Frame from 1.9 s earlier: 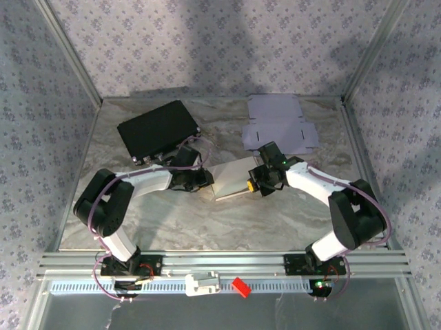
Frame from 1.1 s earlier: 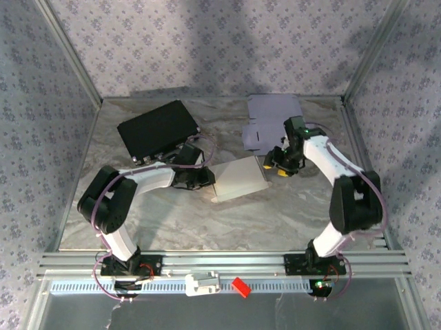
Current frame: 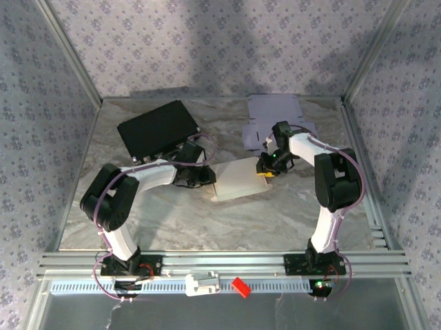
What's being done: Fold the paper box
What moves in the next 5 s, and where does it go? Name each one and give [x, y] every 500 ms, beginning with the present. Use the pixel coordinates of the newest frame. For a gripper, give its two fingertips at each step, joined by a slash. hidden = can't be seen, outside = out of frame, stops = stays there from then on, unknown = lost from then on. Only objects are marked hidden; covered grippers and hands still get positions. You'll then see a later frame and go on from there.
cream paper box: [239, 179] [238, 179] [237, 180] [236, 183] [233, 179] [230, 176] [228, 175] [229, 174] [234, 180] [237, 181] [240, 183]
robot's left gripper: [210, 183]/[214, 181] [210, 181]/[213, 181] [206, 182]/[211, 180] [209, 180]/[210, 180] [205, 179]/[206, 179] [203, 179]/[204, 179] [197, 180]/[201, 178] [191, 163]/[198, 161] [216, 180]/[221, 191] [216, 183]/[220, 196] [218, 186]/[220, 193]
robot's right gripper: [258, 174]/[263, 175] [258, 176]/[261, 177] [257, 178]/[262, 179] [255, 178]/[265, 181] [249, 175]/[260, 181] [237, 170]/[244, 177] [235, 164]/[239, 170] [240, 163]/[243, 169] [245, 173]/[247, 180] [245, 178]/[248, 184] [247, 180]/[249, 188]

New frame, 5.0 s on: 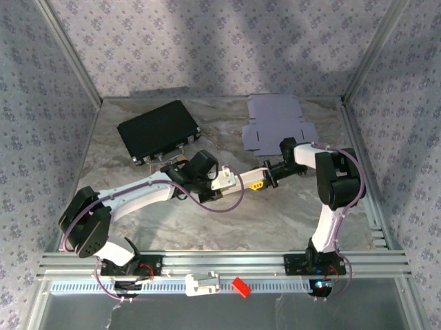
cream paper box: [240, 183] [242, 183] [238, 181] [233, 180] [228, 180] [224, 183] [220, 186] [217, 188] stops
robot's left gripper: [218, 186]/[220, 193] [222, 186]/[223, 192] [219, 185]/[222, 190] [216, 183]/[219, 188] [215, 182]/[219, 188] [215, 183]/[218, 187] [204, 185]/[206, 190] [199, 189]/[200, 195] stops
robot's right gripper: [247, 180]/[249, 187] [253, 177]/[258, 192] [278, 154]/[284, 168] [253, 162]/[261, 171] [249, 163]/[256, 170] [249, 163]/[254, 169] [264, 147]/[274, 149] [246, 168]/[253, 163] [244, 174]/[249, 168] [246, 174]/[249, 170] [245, 174]/[247, 172]

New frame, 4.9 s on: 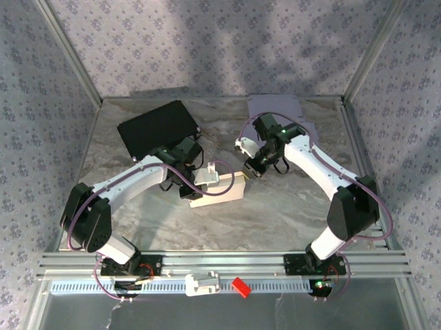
robot's left gripper: [199, 190]/[200, 196] [200, 190]/[201, 195] [200, 189]/[201, 194] [199, 187]/[201, 193] [198, 185]/[201, 192] [194, 176]/[201, 185] [184, 170]/[193, 177] [171, 180]/[180, 184] [175, 180]/[183, 183] [177, 181]/[182, 183] [178, 182]/[181, 183]
robot's right gripper: [245, 175]/[248, 172] [246, 173]/[246, 173] [245, 171]/[245, 171] [243, 170]/[243, 170] [242, 170]/[242, 170] [239, 170]/[240, 170] stops

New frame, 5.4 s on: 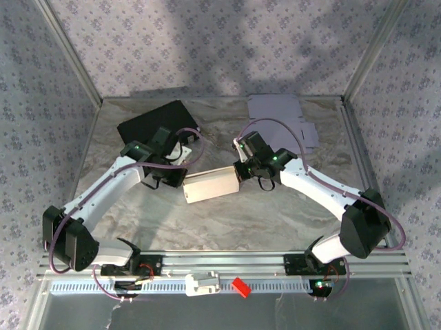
robot's left gripper: [180, 181]/[181, 181] [181, 181]/[182, 181] [183, 180]/[183, 180] [183, 179]/[184, 179] [184, 181]/[185, 181] [185, 183]/[185, 183] [186, 187]/[186, 187] [187, 187]/[187, 187] [187, 187]/[188, 187] [188, 187]/[188, 187] [177, 182]/[189, 177]
robot's right gripper: [239, 169]/[239, 169] [238, 169]/[238, 169] [239, 169]/[239, 169] [239, 168]/[239, 168] [239, 168]/[239, 168] [239, 168]/[240, 168] [237, 174]/[248, 173] [245, 165]/[256, 176] [239, 166]/[244, 181] stops

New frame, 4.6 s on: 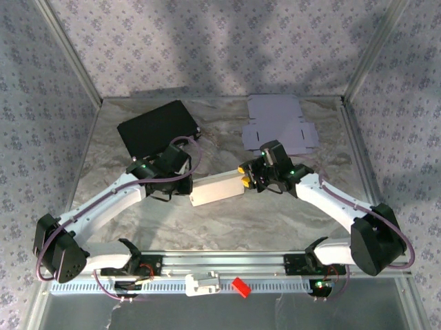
cream paper box: [216, 188] [216, 188] [216, 188] [217, 188] [217, 189] [218, 189] [218, 188] [218, 187] [215, 181] [202, 185] [188, 191]
robot's left gripper: [186, 188]/[189, 188] [177, 182]/[189, 176] [183, 190]/[190, 183] [185, 193]/[191, 187] [188, 193]/[192, 189] [189, 191]/[193, 188] [189, 191]/[194, 188] [189, 191]/[194, 187] [183, 195]/[192, 190] [169, 179]/[177, 172] [166, 183]/[173, 176]
robot's right gripper: [240, 171]/[242, 179] [240, 172]/[243, 179] [240, 173]/[243, 180] [241, 175]/[243, 181] [241, 177]/[243, 181] [242, 173]/[251, 188] [237, 170]/[245, 188] [237, 171]/[242, 184] [233, 169]/[236, 175] [234, 153]/[236, 159] [226, 157]/[229, 161]

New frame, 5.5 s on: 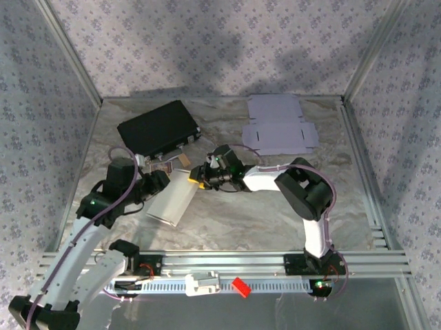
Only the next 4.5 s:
flat purple box sheet: [278, 126] [278, 126] [278, 126] [277, 128] [273, 139] [270, 150] [268, 162] [262, 167] [254, 169] [252, 169]
robot's left gripper: [160, 184]/[168, 178] [158, 185]/[166, 179] [176, 180]/[184, 175] [208, 157]/[216, 154] [212, 152]/[220, 148] [215, 182]/[223, 177] [231, 165]/[237, 162] [229, 174]/[234, 172] [215, 178]/[220, 176] [213, 177]/[218, 175]
robot's right gripper: [189, 179]/[193, 182] [193, 183]/[207, 191] [271, 143]/[282, 155] [290, 123]/[294, 131] [270, 151]/[276, 159] [265, 174]/[272, 184] [307, 146]/[317, 156] [306, 161]/[316, 171] [297, 167]/[306, 176] [287, 168]/[297, 174]

